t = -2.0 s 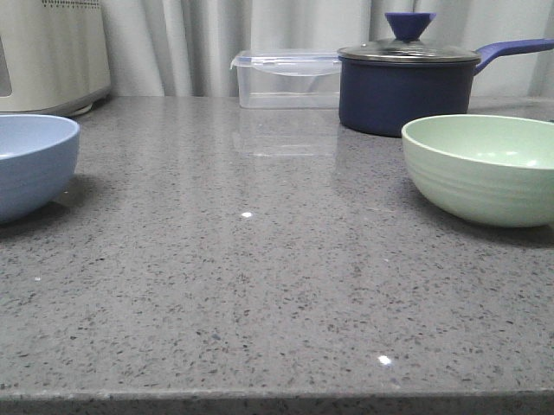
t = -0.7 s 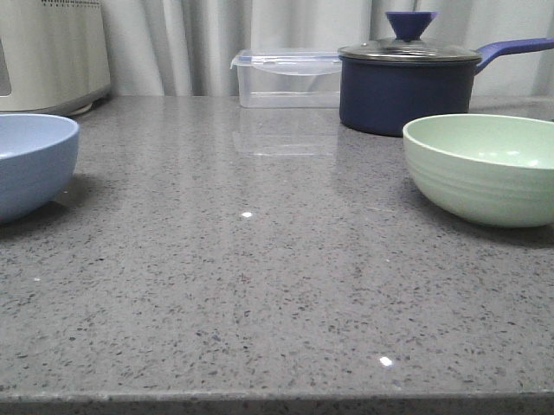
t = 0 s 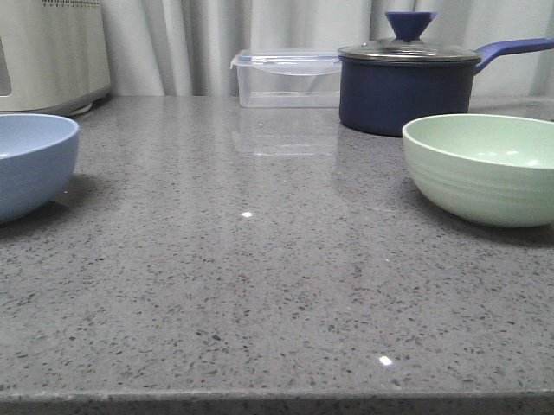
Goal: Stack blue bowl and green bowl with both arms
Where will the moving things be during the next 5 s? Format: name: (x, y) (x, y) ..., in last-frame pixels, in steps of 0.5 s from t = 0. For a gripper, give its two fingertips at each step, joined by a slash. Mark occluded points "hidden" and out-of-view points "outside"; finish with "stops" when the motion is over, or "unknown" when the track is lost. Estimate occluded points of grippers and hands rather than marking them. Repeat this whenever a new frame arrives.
green bowl: (495, 169) (495, 169) (495, 169) (495, 169) (471, 164) (409, 150) (348, 137) (280, 148) (255, 167) stops
robot's right gripper: outside outside outside outside outside outside (468, 68)/(471, 69) (326, 113)/(328, 114) (312, 114)/(335, 118) (353, 46)/(379, 53) (402, 124)/(402, 124)

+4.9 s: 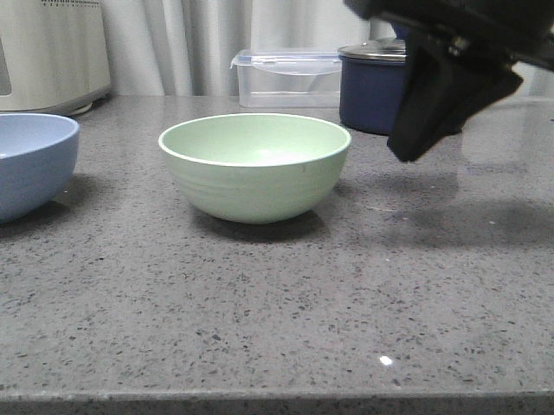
blue bowl: (21, 167) (21, 167) (21, 167) (21, 167) (21, 167) (21, 167) (20, 166) (16, 159) (126, 84) (211, 69) (240, 92)
robot's left gripper: outside outside outside outside outside outside outside outside outside (153, 5)/(157, 4) (169, 26)/(172, 25)
robot's right gripper: (402, 109)/(402, 109) (383, 150)/(383, 150) (352, 162)/(352, 162) (346, 156)/(346, 156) stops

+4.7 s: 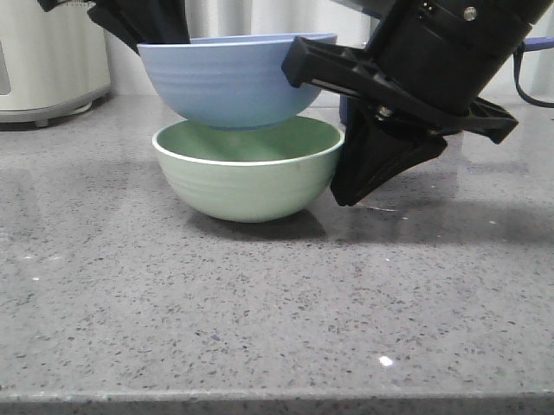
blue bowl: (237, 80) (242, 101) (247, 122) (245, 131) stops
robot's left gripper: (169, 12)/(172, 11) (172, 26)/(175, 25) (183, 38)/(211, 29) (157, 12)/(186, 5) outside outside outside outside outside outside outside
robot's right gripper: (343, 154)/(343, 154) (343, 154)/(343, 154) (343, 155)/(343, 155) (343, 155)/(343, 155) (357, 141)/(357, 141) (494, 96)/(494, 96) outside outside outside stops

